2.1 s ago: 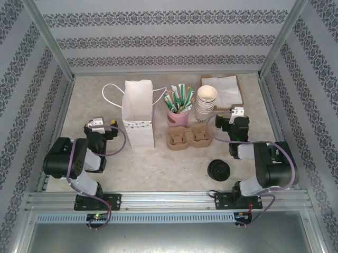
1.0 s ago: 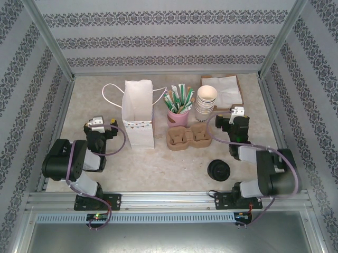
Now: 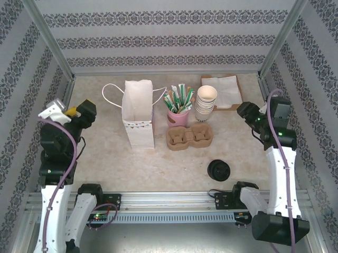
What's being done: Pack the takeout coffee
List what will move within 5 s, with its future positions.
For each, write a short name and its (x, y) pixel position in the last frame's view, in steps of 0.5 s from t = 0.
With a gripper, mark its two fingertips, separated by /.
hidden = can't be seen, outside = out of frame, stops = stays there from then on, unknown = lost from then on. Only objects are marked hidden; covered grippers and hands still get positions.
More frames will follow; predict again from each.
paper coffee cup: (206, 97) (206, 97) (206, 97) (206, 97) (206, 97) (206, 98) (208, 90) (211, 82) (203, 114) (195, 147) (186, 159)
robot's left gripper: (76, 107)/(90, 100) (127, 105)/(137, 107) (166, 127)/(175, 132) (167, 128)/(177, 132) (171, 129)/(180, 133) (171, 130)/(180, 133) (170, 131)/(180, 134) (170, 128)/(180, 131) (163, 128)/(172, 131) (158, 131)/(167, 134) (157, 134)/(167, 137)
robot's right gripper: (241, 108)/(249, 116) (220, 94)/(227, 99) (217, 94)/(223, 97) (214, 96)/(219, 98) (216, 95)/(219, 96) (216, 95)/(217, 96) (217, 90)/(218, 91) (223, 80)/(224, 80) (219, 110)/(219, 110) (207, 150)/(208, 150) (197, 156)/(197, 156)

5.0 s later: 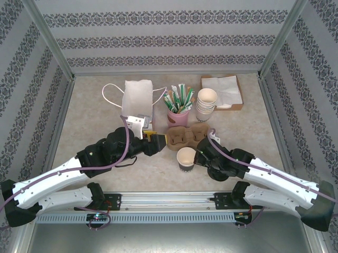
black cup lid: (220, 171) (220, 171) (220, 171) (220, 171) (220, 171) (218, 168) (216, 166) stops
robot's left gripper: (157, 134)/(167, 137) (157, 136)/(166, 138) (156, 136)/(166, 139) (152, 135)/(162, 138) (151, 136)/(161, 139) (152, 137)/(162, 140) (152, 139)/(162, 141) stops
robot's right gripper: (197, 156)/(198, 156) (196, 152)/(197, 153) (199, 153)/(207, 156) (217, 158)/(231, 169) (217, 163)/(229, 176) (215, 163)/(228, 174) (215, 159)/(227, 169) (212, 155)/(226, 165) stops

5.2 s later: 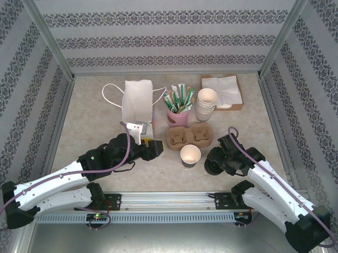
black cup lid: (215, 164) (215, 164) (213, 159) (211, 154) (205, 151) (195, 152) (191, 153) stops
robot's left gripper: (153, 141)/(164, 143) (154, 141)/(164, 143) (154, 141)/(164, 143) (163, 150)/(172, 152) (168, 155)/(177, 156) (165, 157)/(174, 158) (163, 157)/(173, 158) stops
robot's right gripper: (212, 157)/(225, 166) (212, 158)/(224, 167) (212, 158)/(224, 166) (210, 153)/(223, 161) (200, 148)/(215, 152) (189, 149)/(204, 151) (184, 151)/(199, 151) stops

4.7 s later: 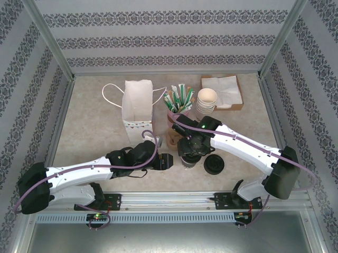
robot's left gripper: (162, 160)/(173, 160) (164, 159)/(174, 160) (167, 160)/(177, 160) (175, 157)/(184, 156) (173, 154)/(183, 152) (177, 153)/(187, 151) (180, 153)/(187, 152) (180, 152)/(185, 151) (180, 152)/(185, 151) (178, 151)/(188, 149) (178, 148)/(190, 147)
robot's right gripper: (184, 152)/(200, 150) (183, 151)/(199, 149) (183, 146)/(200, 145) (202, 150)/(211, 153) (196, 149)/(204, 152) (195, 150)/(203, 153) (193, 150)/(202, 153) (192, 149)/(201, 153) (192, 149)/(201, 153) (194, 152)/(203, 155) (194, 153)/(203, 157)

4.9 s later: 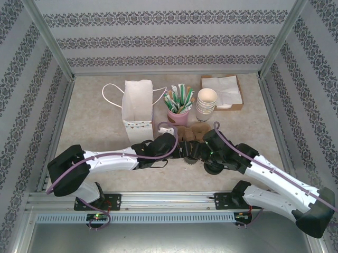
robot's left gripper: (178, 148)/(190, 147) (173, 147)/(188, 146) (173, 153)/(182, 151) (174, 154)/(183, 152) (171, 150)/(181, 148) (171, 150)/(181, 148) (171, 150)/(181, 149) (173, 151)/(181, 150) (175, 151)/(181, 150) stops
robot's right gripper: (194, 152)/(203, 156) (193, 148)/(203, 152) (205, 146)/(211, 149) (200, 152)/(206, 155) (196, 158)/(203, 160) (191, 158)/(200, 161) (198, 147)/(205, 150) (195, 148)/(200, 150) (194, 150)/(198, 151) stops

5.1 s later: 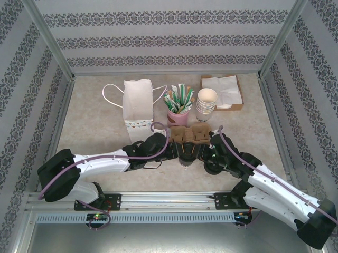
robot's left gripper: (178, 151)/(182, 150) (177, 157)/(183, 155) (173, 160)/(180, 159) (167, 160)/(178, 158) (162, 151)/(176, 151) (140, 139)/(156, 141) (133, 143)/(150, 144) stops
robot's right gripper: (193, 151)/(197, 152) (191, 149)/(196, 150) (188, 152)/(193, 154) (187, 152)/(196, 155) (190, 145)/(202, 147) (193, 131)/(205, 132) (183, 134)/(197, 133) (183, 135)/(194, 134) (183, 135)/(194, 134) (185, 134)/(193, 133) (185, 132)/(194, 131)

